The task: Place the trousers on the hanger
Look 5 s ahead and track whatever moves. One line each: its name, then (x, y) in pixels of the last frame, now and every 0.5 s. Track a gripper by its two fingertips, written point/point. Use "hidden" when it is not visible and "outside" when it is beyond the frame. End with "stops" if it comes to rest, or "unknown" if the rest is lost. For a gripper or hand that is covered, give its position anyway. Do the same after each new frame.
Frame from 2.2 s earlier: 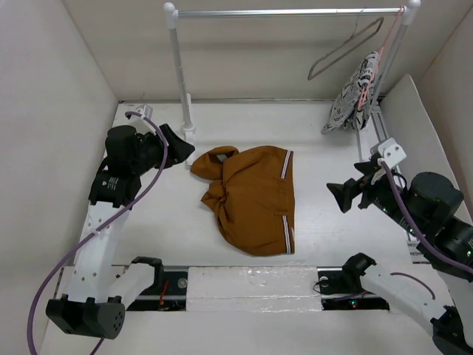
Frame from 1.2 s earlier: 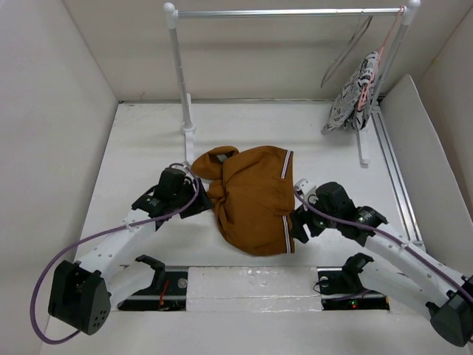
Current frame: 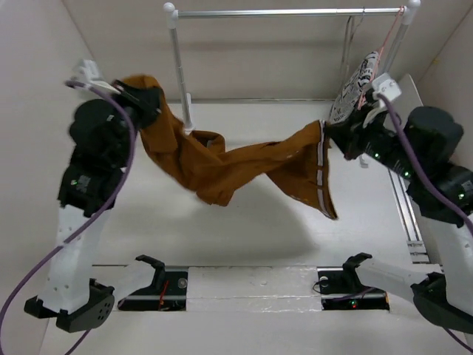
brown trousers: (233, 157) (273, 195) (279, 185) (283, 173) (264, 177) (249, 197) (255, 208) (255, 208) (262, 206) (274, 202) (272, 204)
robot's left gripper: (158, 91)/(160, 89) (165, 167)/(167, 165) (170, 179)/(188, 166) (180, 194)/(182, 193) (97, 113)/(99, 109) (108, 160)/(123, 138) (220, 171)/(241, 169) (214, 208)/(235, 205) (220, 213)/(238, 208) (245, 230)/(265, 228) (177, 152)/(191, 138)
robot's right gripper: (326, 126)/(326, 126) (339, 189)/(339, 189) (342, 143)/(342, 143) (343, 150)/(343, 150) (337, 108)/(337, 108) (333, 228)/(341, 223) (332, 195)/(351, 195) (357, 190)/(373, 200) (370, 179)/(370, 179) (380, 143)/(393, 150) (301, 176)/(304, 175)

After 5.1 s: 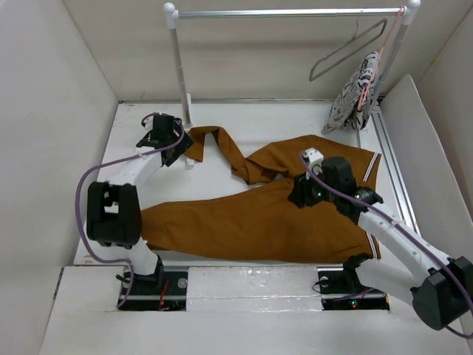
brown trousers: (271, 204) (271, 204) (269, 203) (266, 202) (263, 202) (260, 200) (259, 200) (258, 200) (256, 201) stops
robot's left gripper: (176, 156)/(191, 144) (180, 153)/(188, 146) (172, 120)/(174, 118) (138, 124)/(141, 122) (113, 142)/(115, 138) (131, 160)/(142, 145) (158, 165)/(168, 151) (172, 155)/(173, 153) (162, 155)/(164, 154) (143, 180)/(157, 164) (224, 168)/(238, 165)
robot's right gripper: (289, 197)/(297, 193) (282, 211)/(291, 206) (287, 215)/(297, 211) (297, 210)/(309, 206) (297, 205)/(308, 200) (287, 203)/(287, 203) (249, 167)/(259, 157) (260, 169)/(260, 169) (269, 182)/(269, 182) (274, 196)/(281, 187) (342, 174)/(357, 176)

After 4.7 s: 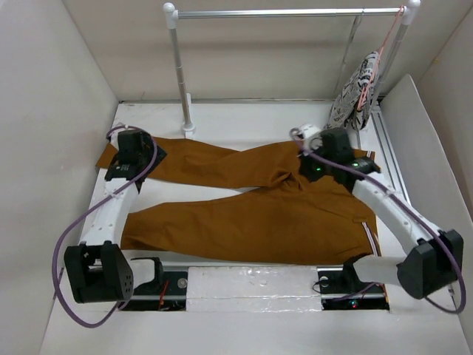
brown trousers: (254, 201) (254, 201) (254, 201) (260, 198) (277, 191) (278, 192) (278, 192) (282, 190) (286, 186) (283, 189) (283, 189)
robot's left gripper: (151, 164)/(163, 152) (240, 180)/(255, 179) (240, 202)/(254, 202) (238, 196)/(252, 196) (201, 189)/(218, 185) (171, 213)/(194, 200) (173, 229)/(190, 212) (193, 205)/(195, 203) (222, 203)/(251, 193) (156, 201)/(166, 176) (166, 218)/(173, 200)
robot's right gripper: (300, 172)/(300, 172) (361, 173)/(376, 180) (365, 174)/(378, 182) (363, 174)/(363, 174) (394, 135)/(408, 142) (309, 165)/(313, 164) (254, 220)/(260, 207) (258, 230)/(267, 219) (260, 224)/(270, 215) (274, 215)/(279, 211) (279, 210)/(284, 206)

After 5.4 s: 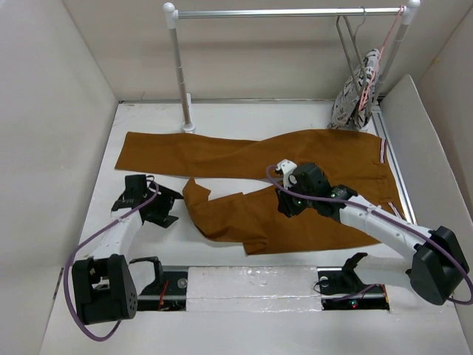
brown trousers: (283, 189) (283, 189) (283, 189) (281, 188) (279, 186) (273, 185) stops
robot's left gripper: (177, 217)/(183, 198) (187, 206)/(189, 200) (191, 202)/(192, 200) (190, 206)/(194, 197) (198, 201)/(199, 199) (131, 173)/(132, 171) (111, 188)/(113, 186) (116, 152)/(118, 150) (129, 166)/(130, 164) stops
robot's right gripper: (278, 209)/(283, 205) (276, 211)/(281, 207) (275, 212)/(280, 208) (274, 213)/(278, 209) (272, 213)/(276, 209) (275, 212)/(283, 205) (299, 204)/(310, 200) (353, 198)/(365, 203) (397, 228)/(405, 238) (390, 231)/(397, 241) (394, 230)/(394, 230)

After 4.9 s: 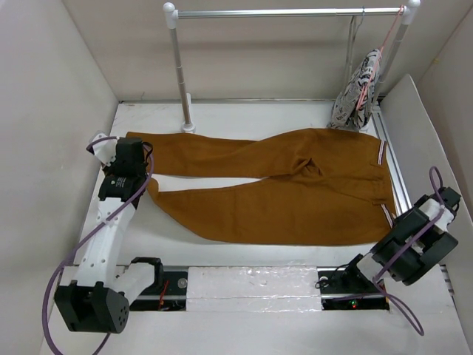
brown trousers: (271, 186) (267, 173) (263, 163) (268, 154) (269, 153) (269, 153) (270, 153) (253, 179) (249, 185) (249, 184) (233, 187)
robot's left gripper: (129, 167)/(131, 165) (125, 149)/(127, 147) (110, 155)/(112, 153) (120, 126)/(129, 119) (125, 144)/(141, 131) (144, 176)/(155, 160) (143, 167)/(144, 165) (113, 189)/(122, 178) (180, 150)/(195, 140) (201, 194)/(208, 191) (198, 192)/(205, 189)
robot's right gripper: (394, 233)/(394, 233) (408, 181)/(408, 181) (392, 149)/(392, 149) (386, 126)/(391, 130) (388, 131)/(388, 131) (371, 168)/(380, 180) (376, 165)/(377, 166) (371, 195)/(383, 205) (380, 200)/(396, 217) (385, 198)/(385, 198) (349, 169)/(349, 169)

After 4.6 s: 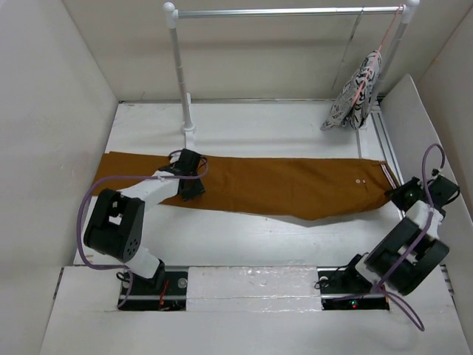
brown trousers: (249, 184) (229, 188) (219, 185) (230, 182) (241, 178) (223, 192) (214, 198) stops
robot's left gripper: (193, 196)/(200, 193) (206, 191)/(213, 189) (218, 203)/(223, 201) (279, 207)/(284, 206) (196, 165)/(201, 161) (107, 115)/(112, 108) (159, 174)/(165, 169) (143, 199)/(145, 194) (191, 140)/(193, 138) (236, 157)/(239, 157) (235, 162)/(241, 161)
robot's right gripper: (387, 192)/(387, 192) (331, 173)/(331, 173) (286, 129)/(287, 129) (323, 86)/(324, 86) (266, 104)/(266, 103) (138, 176)/(150, 164) (227, 162)/(227, 162) (279, 214)/(279, 214) (274, 138)/(274, 138) (350, 35)/(375, 28) (347, 72)/(347, 72)

